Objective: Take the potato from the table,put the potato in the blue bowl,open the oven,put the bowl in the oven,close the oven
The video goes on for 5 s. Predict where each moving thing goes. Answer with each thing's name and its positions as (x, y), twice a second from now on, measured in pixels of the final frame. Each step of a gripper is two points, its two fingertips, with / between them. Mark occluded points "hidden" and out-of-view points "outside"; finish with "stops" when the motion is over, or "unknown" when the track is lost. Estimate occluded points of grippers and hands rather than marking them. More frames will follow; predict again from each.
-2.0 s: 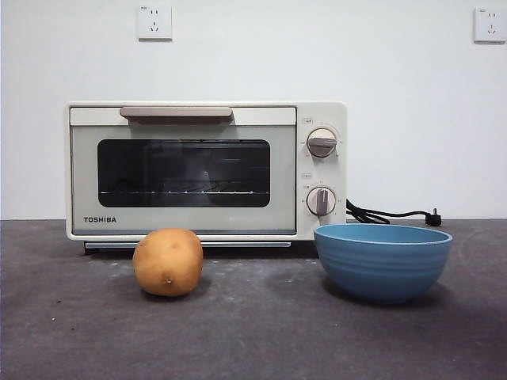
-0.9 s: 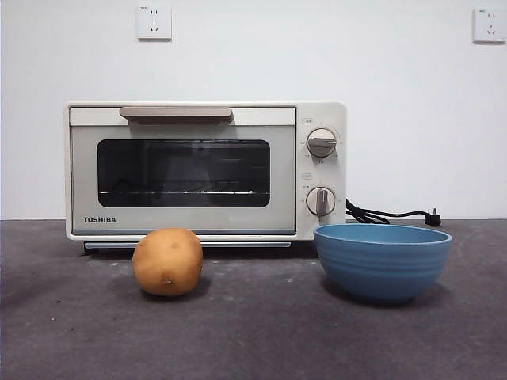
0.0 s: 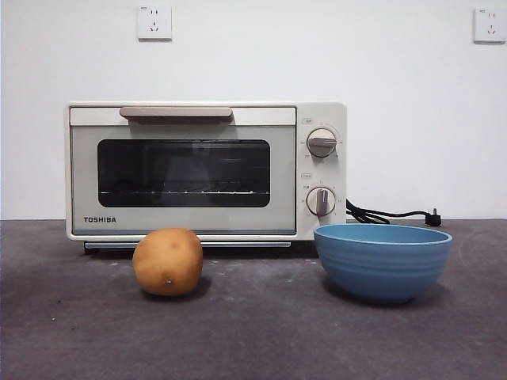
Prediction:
potato: (168, 262) (168, 262) (168, 262) (168, 262) (168, 262) (187, 223) (232, 132) (338, 167) (377, 232) (375, 254) (376, 256)
right gripper: outside outside outside (145, 93)/(234, 139) (133, 200)/(223, 217) (148, 219)/(230, 226) (200, 129)/(264, 137) (303, 169)/(364, 162) (339, 240)/(398, 233) (341, 258)/(399, 252) (339, 177)/(410, 186)

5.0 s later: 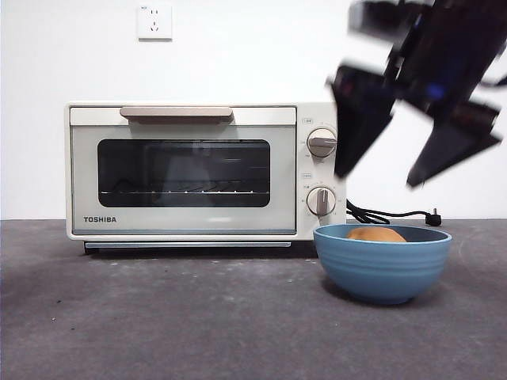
potato: (376, 256) (376, 256) (376, 256) (376, 256) (376, 256) (376, 256) (376, 256) (375, 255) (352, 187) (258, 135) (227, 147)
blue bowl: (383, 261) (383, 261) (383, 261) (383, 261) (383, 261) (383, 261) (382, 261) (381, 261) (354, 194) (255, 142) (223, 152)
oven door with window and handle: (183, 171) (183, 171) (183, 171) (181, 171) (166, 195) (165, 249) stops
left gripper: outside (129, 55)/(132, 51) (147, 87)/(150, 84) (168, 109)/(171, 106) (142, 186)/(147, 183) (134, 97)/(139, 93) outside outside outside outside outside
right gripper: (339, 177)/(410, 186) outside outside outside (444, 14)/(505, 51) (460, 85)/(505, 107) (423, 172)/(483, 185) (427, 237)/(446, 240) (406, 193)/(414, 194) (305, 148)/(311, 149) (268, 156)/(274, 157)

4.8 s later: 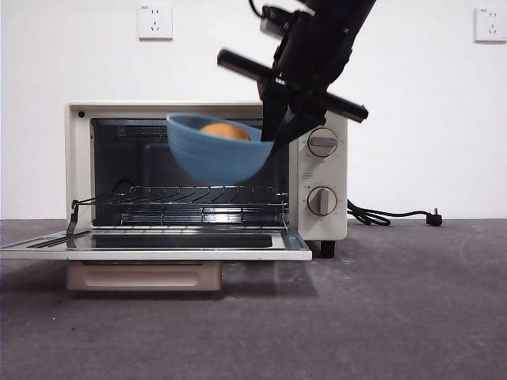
potato: (223, 142) (234, 154) (238, 164) (222, 168) (222, 168) (222, 168) (222, 168) (222, 168) (222, 168) hidden hidden
blue bowl: (219, 148) (230, 159) (235, 170) (225, 173) (225, 173) (225, 173) (225, 173) (225, 173) (225, 173) (228, 167) (230, 164)
oven door with window and handle: (165, 249) (165, 249) (165, 249) (165, 249) (165, 249) (165, 249) (165, 249) (165, 249) (165, 249) (163, 230) (172, 197)
left gripper: outside outside outside outside outside outside outside (7, 252)/(13, 247) (17, 275)/(23, 269) (31, 253)/(35, 247) (50, 204)/(53, 199)
right gripper: (265, 153)/(271, 154) (272, 161)/(278, 162) (273, 164)/(283, 170) (257, 152)/(287, 168) (279, 117)/(311, 127) outside outside outside outside outside outside

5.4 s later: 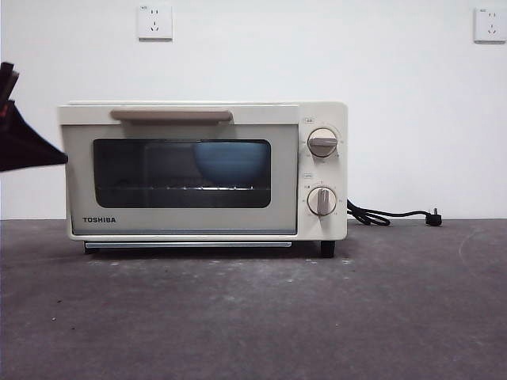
left gripper: (65, 163)/(67, 158) (65, 124)/(66, 120) (28, 60)/(31, 55) outside outside outside outside outside outside outside outside

